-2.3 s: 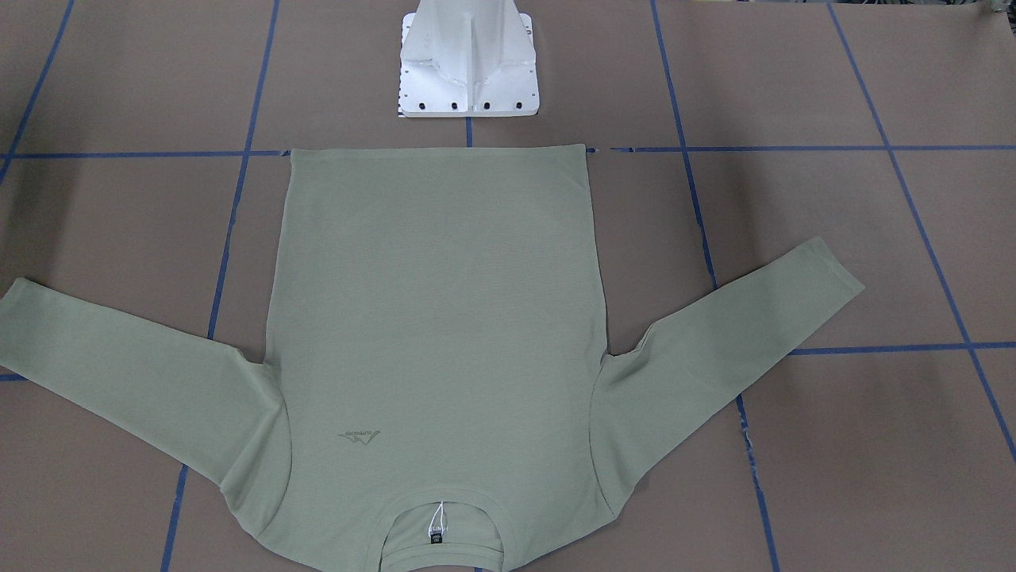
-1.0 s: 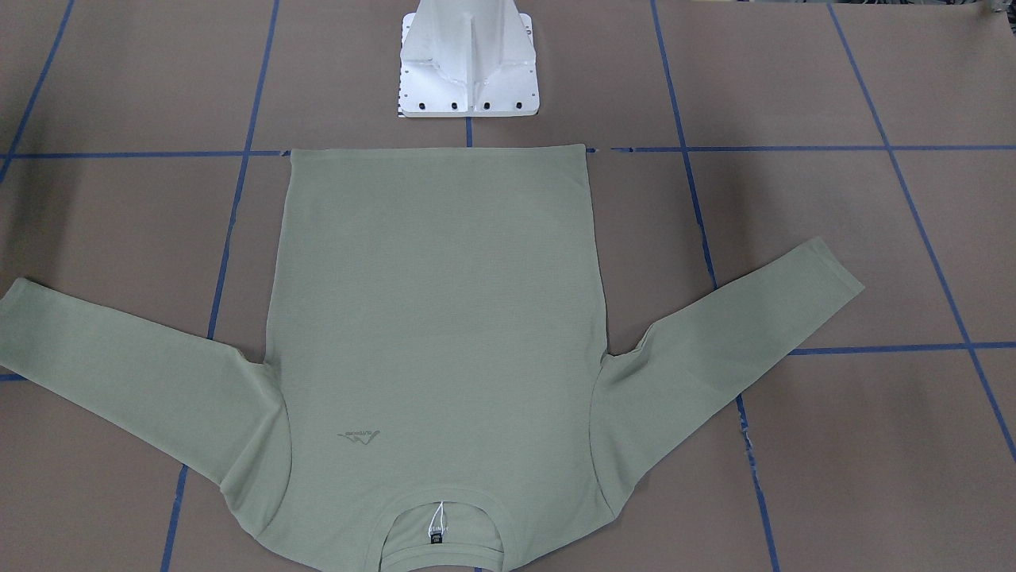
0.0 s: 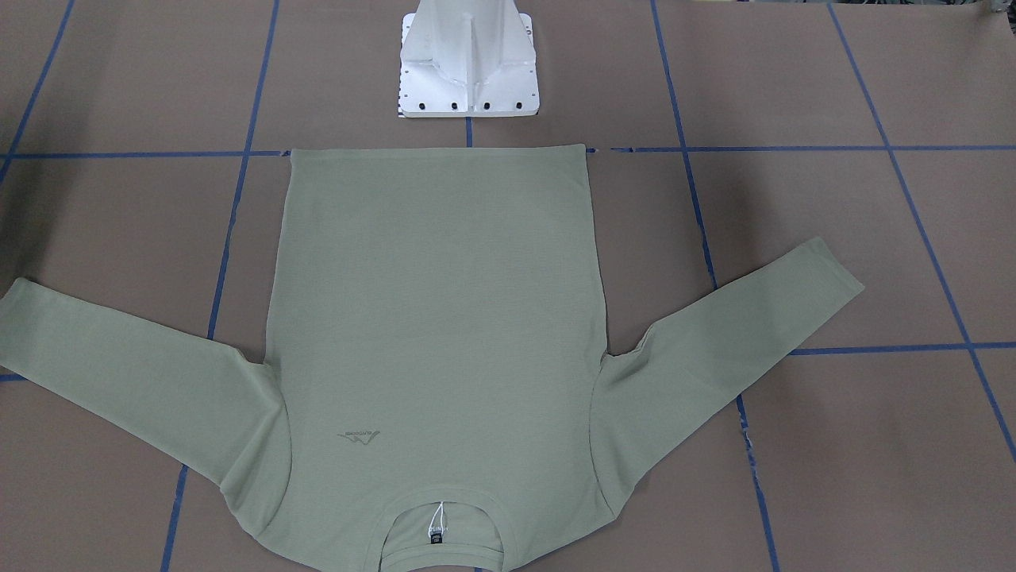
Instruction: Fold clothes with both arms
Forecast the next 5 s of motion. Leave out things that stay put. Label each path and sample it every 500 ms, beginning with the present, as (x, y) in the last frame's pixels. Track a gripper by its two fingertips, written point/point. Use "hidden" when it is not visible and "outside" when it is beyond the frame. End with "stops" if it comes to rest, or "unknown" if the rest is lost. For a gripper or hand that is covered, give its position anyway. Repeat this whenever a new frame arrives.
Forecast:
robot's right gripper: outside outside outside (11, 320)/outside (13, 319)/outside (13, 318)/outside (11, 321)/outside (8, 323)/outside outside (20, 318)/(17, 319) (47, 324)/(44, 326)

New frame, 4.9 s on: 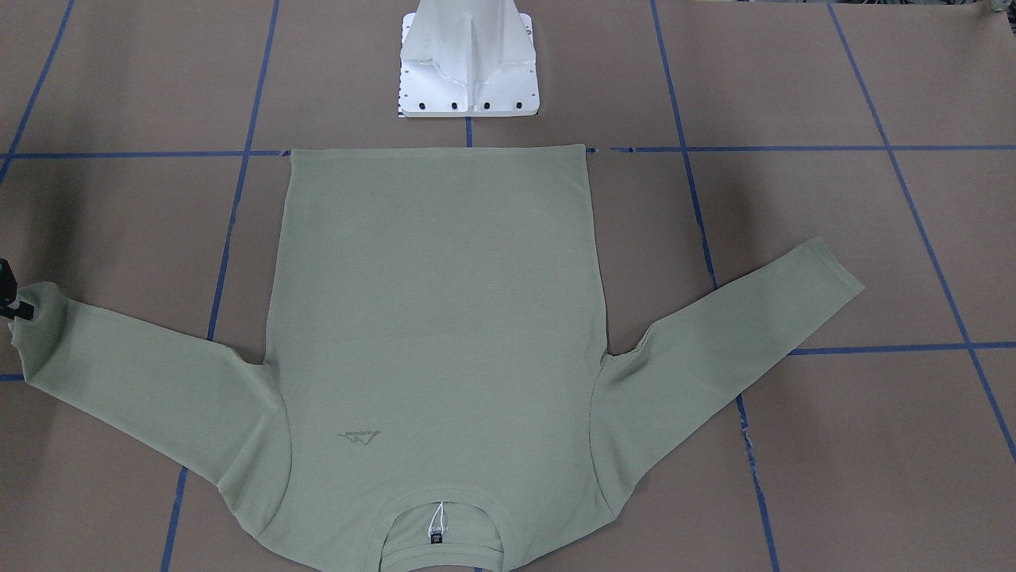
green long-sleeve shirt: (435, 365) (448, 365) (460, 365) (473, 365) stops
robot's left gripper: outside outside outside outside outside outside outside outside outside (975, 288)/(927, 286) (879, 266)/(840, 273)
robot's right gripper: (39, 320)/(36, 321) (131, 349)/(128, 350) (302, 368)/(299, 369) (472, 375)/(469, 376) (559, 363)/(555, 364) (573, 361)/(570, 363) (601, 378)/(597, 380) (639, 385)/(595, 401) (648, 361)/(582, 380) (567, 323)/(497, 330) (436, 292)/(363, 291)

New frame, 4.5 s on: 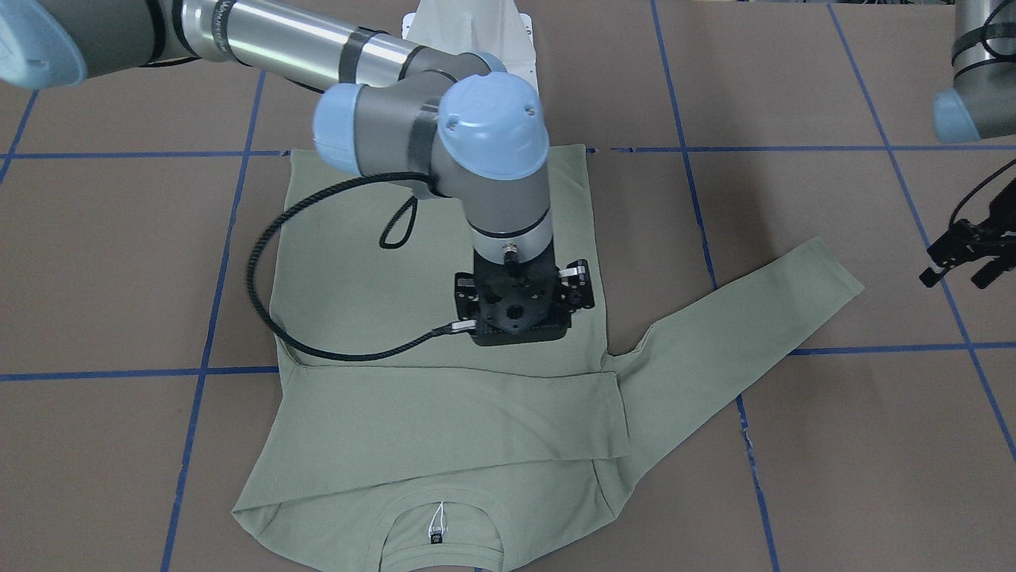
robot's left gripper: (973, 288)/(925, 285) (878, 266)/(839, 272) (860, 260)/(821, 273) (863, 261)/(823, 277) (862, 262)/(823, 278) (861, 262)/(822, 278) (856, 262)/(819, 277) (848, 268)/(823, 277) (845, 269)/(825, 277) (836, 270)/(830, 273) (825, 261)/(825, 261)
robot's right gripper: (565, 322)/(495, 329) (433, 291)/(361, 291) (295, 267)/(219, 272) (245, 256)/(169, 263) (243, 255)/(166, 263) (243, 254)/(166, 262) (242, 253)/(165, 260) (241, 253)/(164, 261) (238, 254)/(161, 261) (236, 254)/(158, 261) (229, 253)/(151, 260)

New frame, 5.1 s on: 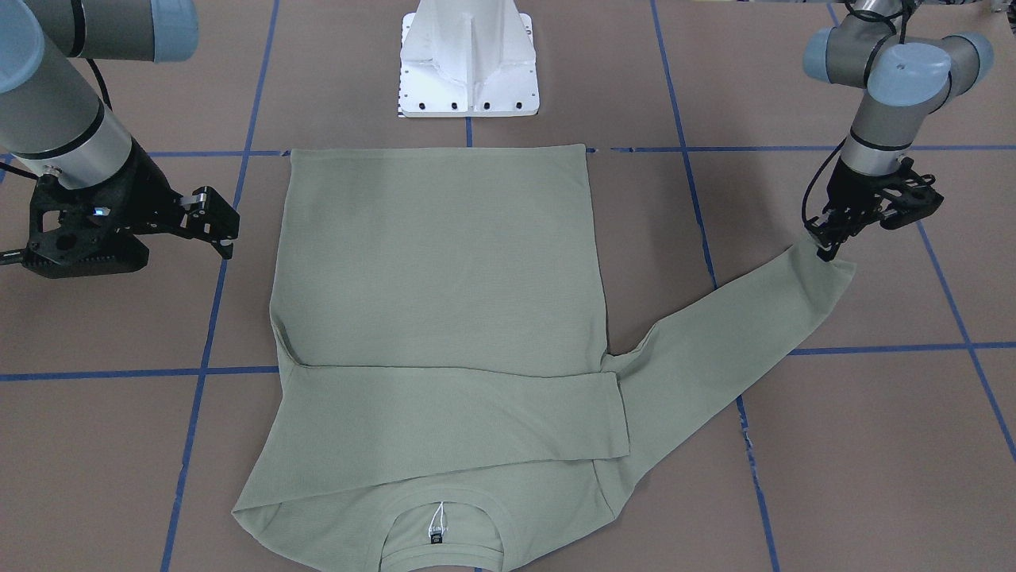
green long-sleeve shirt: (476, 365) (470, 365) (462, 365) (449, 365) (439, 365) stops
robot's left gripper: (824, 260)/(823, 260) (772, 248)/(771, 249) (672, 256)/(671, 256) (536, 272)/(535, 272) (457, 279)/(455, 279) (362, 285)/(360, 286) (321, 309)/(320, 309) (286, 295)/(277, 298) (301, 295)/(256, 305) (401, 266)/(341, 273) (532, 209)/(475, 206)
robot's right gripper: (228, 253)/(150, 260) (208, 251)/(131, 256) (161, 243)/(85, 245) (64, 228)/outside (30, 224)/outside (27, 227)/outside (26, 229)/outside (28, 229)/outside (42, 228)/outside (69, 229)/outside (186, 234)/(124, 238)

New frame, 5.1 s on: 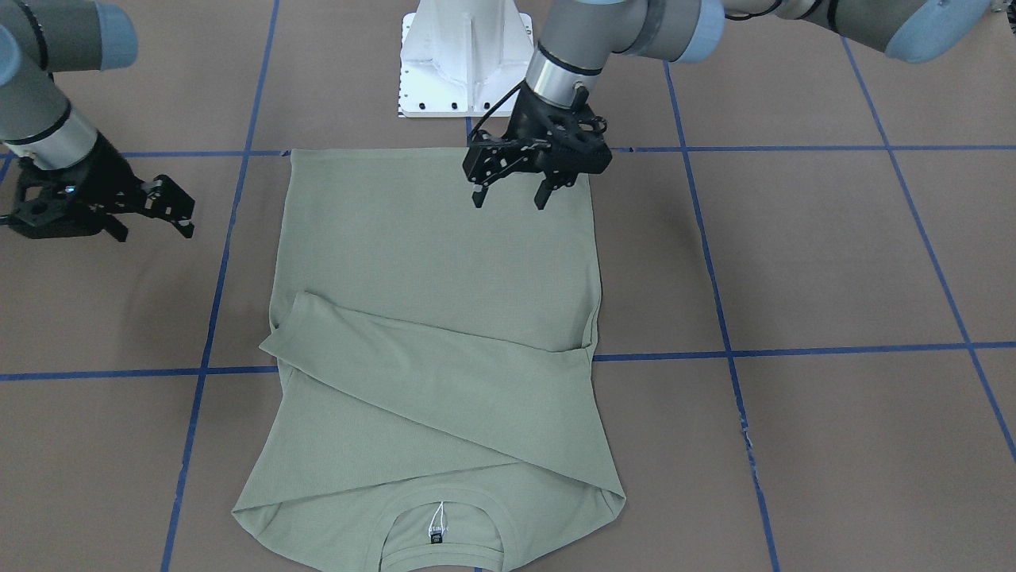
robot's left gripper: (543, 204)/(486, 201) (606, 179)/(550, 172) (611, 178)/(556, 171) (610, 177)/(555, 171) (610, 176)/(555, 169) (609, 173)/(554, 167) (610, 173)/(555, 166) (610, 172)/(555, 165) (607, 169)/(555, 167) (584, 145)/(538, 149) (591, 155)/(549, 163)
robot's right gripper: (198, 232)/(138, 236) (289, 190)/(237, 192) (327, 157)/(278, 159) (325, 152)/(277, 154) (321, 157)/(275, 158) (317, 158)/(279, 158) (312, 158)/(289, 158) (307, 155)/(300, 155) stops

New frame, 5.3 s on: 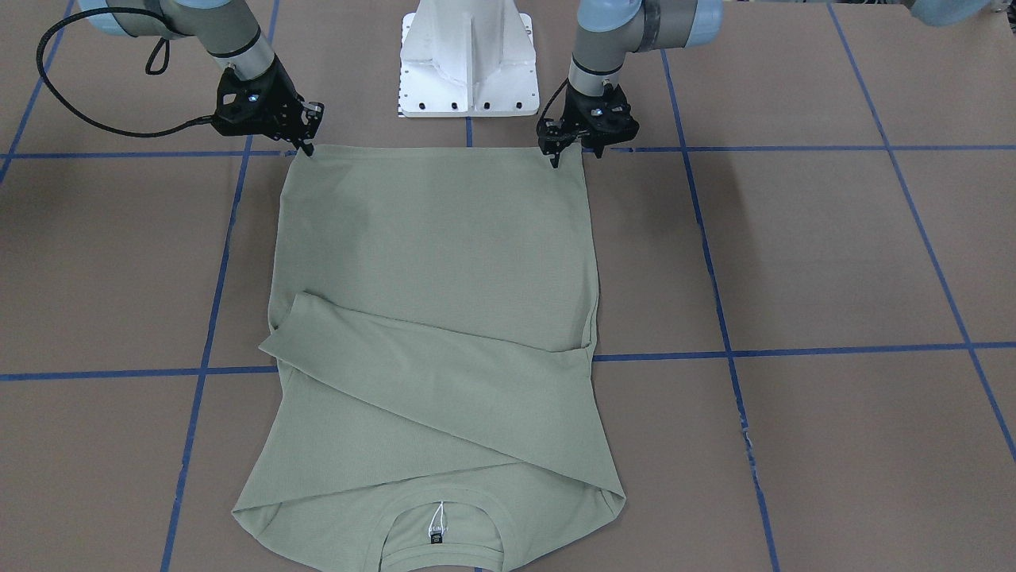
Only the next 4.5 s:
green long-sleeve shirt: (435, 365) (435, 365) (435, 365) (435, 360) (437, 339) (439, 319) (440, 299) (442, 284) (444, 273) (444, 306)
robot's left gripper: (594, 157)/(554, 165) (592, 153)/(556, 162) (587, 150)/(556, 156) (580, 152)/(563, 156) (570, 149)/(567, 150) (569, 110)/(566, 110) (570, 62)/(567, 62) (570, 34)/(567, 34) (586, 75)/(583, 76) (601, 140)/(597, 140)
robot's right gripper: (309, 153)/(307, 153) (308, 154)/(305, 154) (307, 155)/(304, 155) (305, 156)/(302, 156) (302, 157)/(299, 157) (293, 135)/(290, 135) (293, 78)/(290, 78) (297, 52)/(294, 53) (291, 91)/(288, 91) (278, 162)/(276, 162)

